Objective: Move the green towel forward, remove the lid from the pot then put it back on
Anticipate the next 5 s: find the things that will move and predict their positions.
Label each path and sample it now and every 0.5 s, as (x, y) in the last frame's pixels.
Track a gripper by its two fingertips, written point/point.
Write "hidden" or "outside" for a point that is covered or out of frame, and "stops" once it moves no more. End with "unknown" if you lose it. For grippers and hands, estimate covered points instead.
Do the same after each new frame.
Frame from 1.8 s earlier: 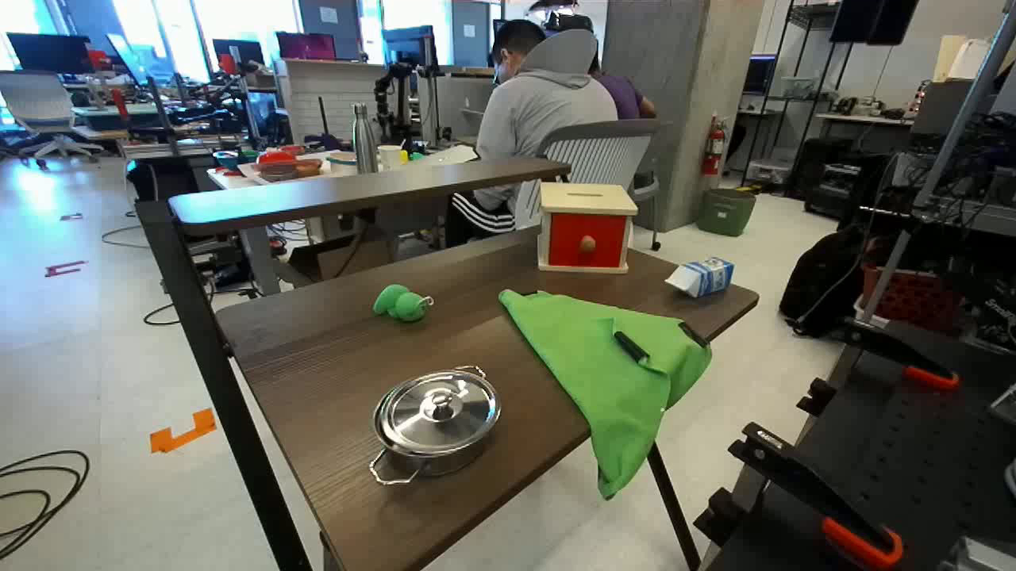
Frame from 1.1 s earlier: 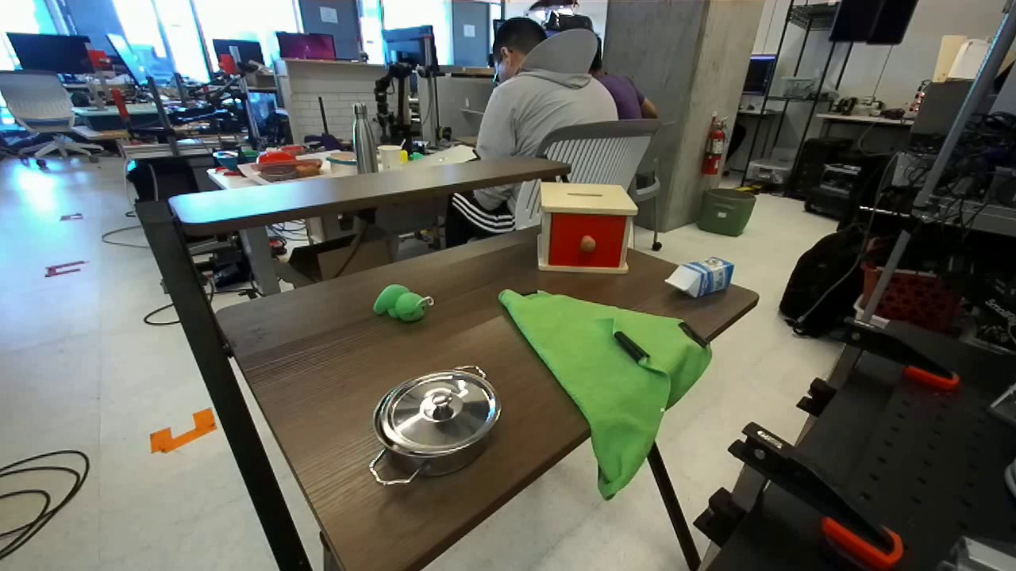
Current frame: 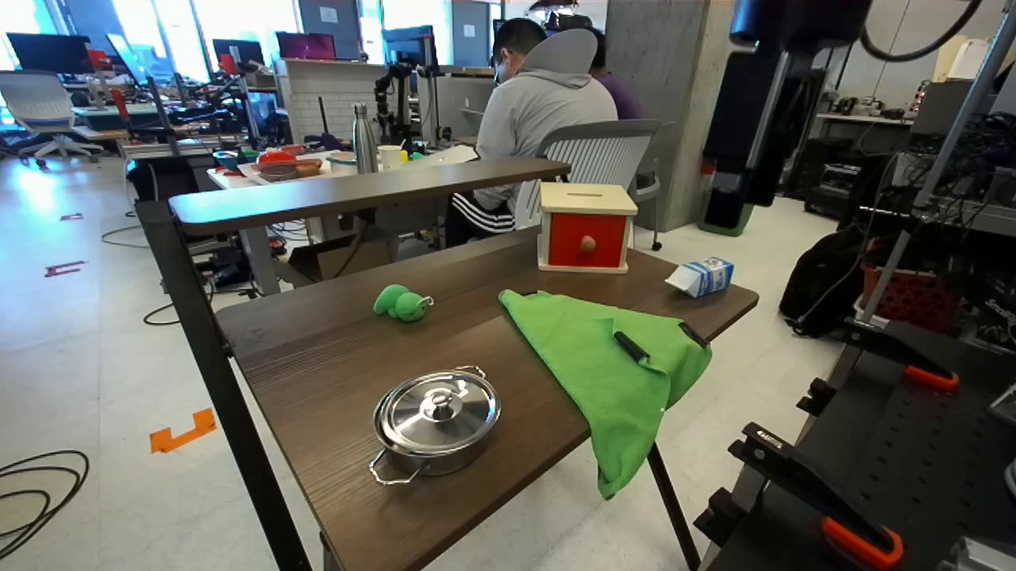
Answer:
green towel: (614, 366) (614, 366) (614, 366) (614, 366) (609, 359) (599, 348) (580, 335) (553, 327) (525, 318) (507, 312) (497, 309)
gripper: (757, 203)/(725, 223) (693, 271)/(653, 297) (653, 316)/(610, 345) (636, 334)/(593, 363) (625, 339)/(582, 366) (609, 335)/(564, 359) (584, 329)/(537, 351) (558, 318)/(509, 337) (534, 308)/(484, 325) (517, 303)/(467, 319) (510, 290)/(459, 305)

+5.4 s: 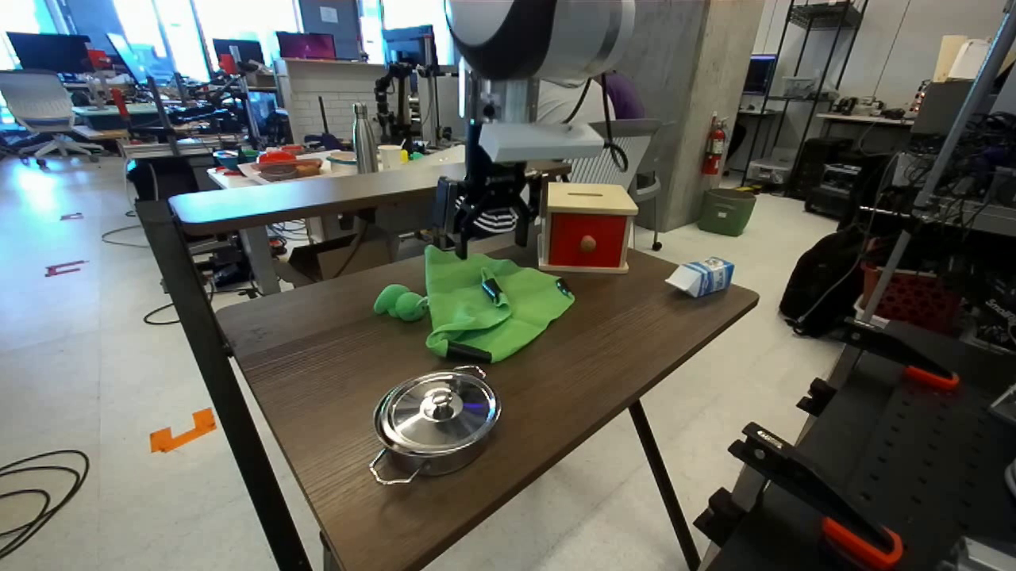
steel pot lid: (437, 411) (437, 411) (437, 411) (437, 411) (437, 411) (430, 413) (423, 408) (429, 387) (481, 312) (558, 317) (606, 336)
gripper: (519, 244)/(465, 256) (543, 223)/(486, 237) (527, 284)/(472, 326) (489, 326)/(431, 386) (478, 364)/(421, 430) (454, 389)/(414, 434) (434, 395)/(421, 409) (434, 376)/(421, 388) (489, 301)/(478, 311) (598, 299)/(590, 306) (611, 334)/(604, 342)

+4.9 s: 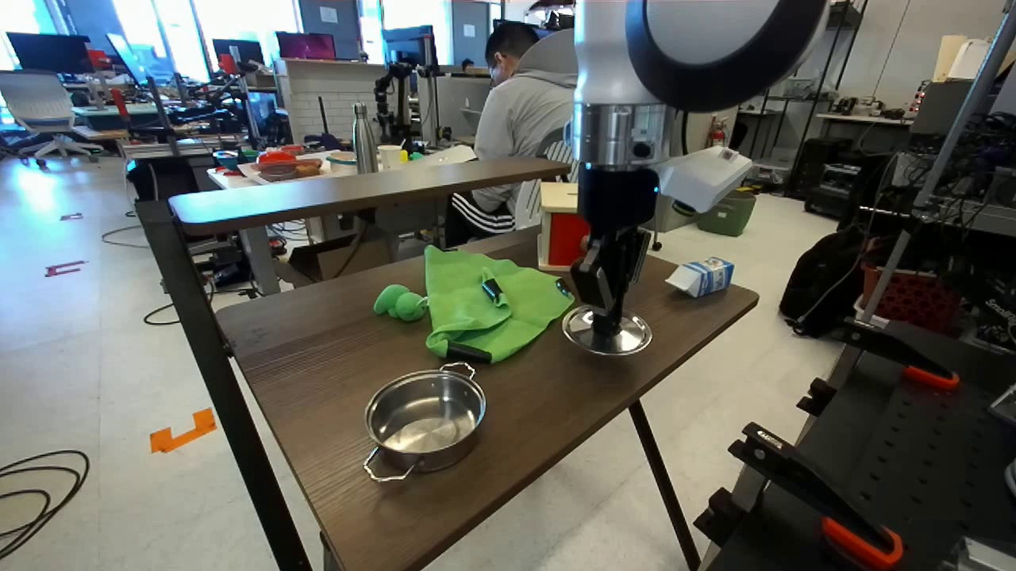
steel pot lid: (606, 328) (604, 353) (594, 351) (594, 351) (594, 351) (594, 351) (594, 351) (590, 349) (583, 347) (568, 327) (519, 309)
gripper: (611, 323)/(604, 331) (607, 346)/(600, 354) (601, 335)/(584, 352) (594, 285)/(557, 313) (615, 294)/(583, 323) (627, 310)/(596, 340) (627, 323)/(596, 356) (609, 339)/(585, 365) (589, 344)/(582, 352) (583, 328)/(576, 335) (533, 293)/(525, 300)

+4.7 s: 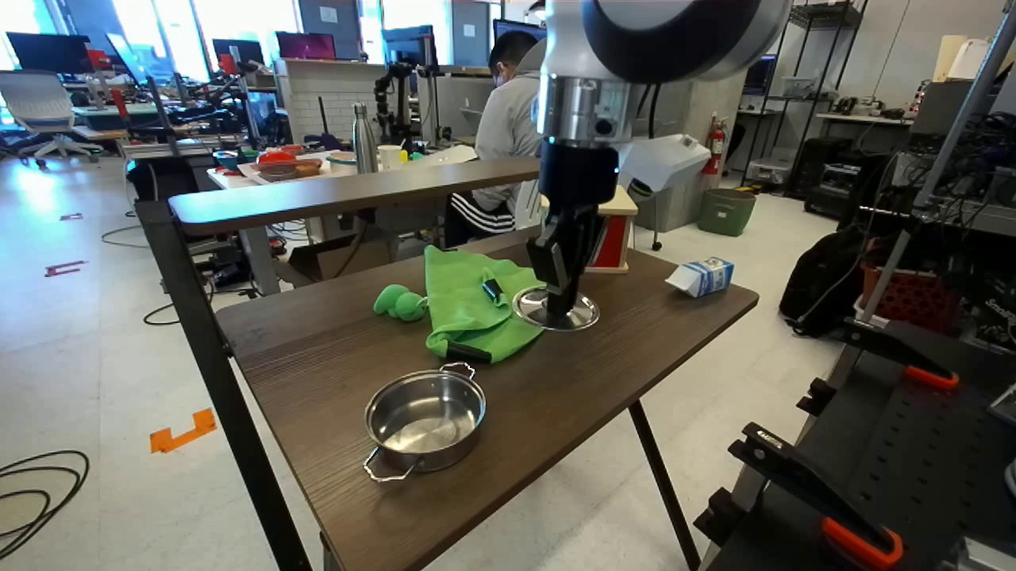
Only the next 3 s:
steel pot lid: (556, 308) (487, 311) (444, 353) (431, 396) (421, 408) (414, 409) (410, 408)
gripper: (566, 304)/(558, 311) (498, 303)/(490, 312) (451, 341)/(442, 354) (447, 383)/(440, 398) (432, 398)/(425, 414) (423, 391)/(415, 409) (433, 360)/(405, 412)

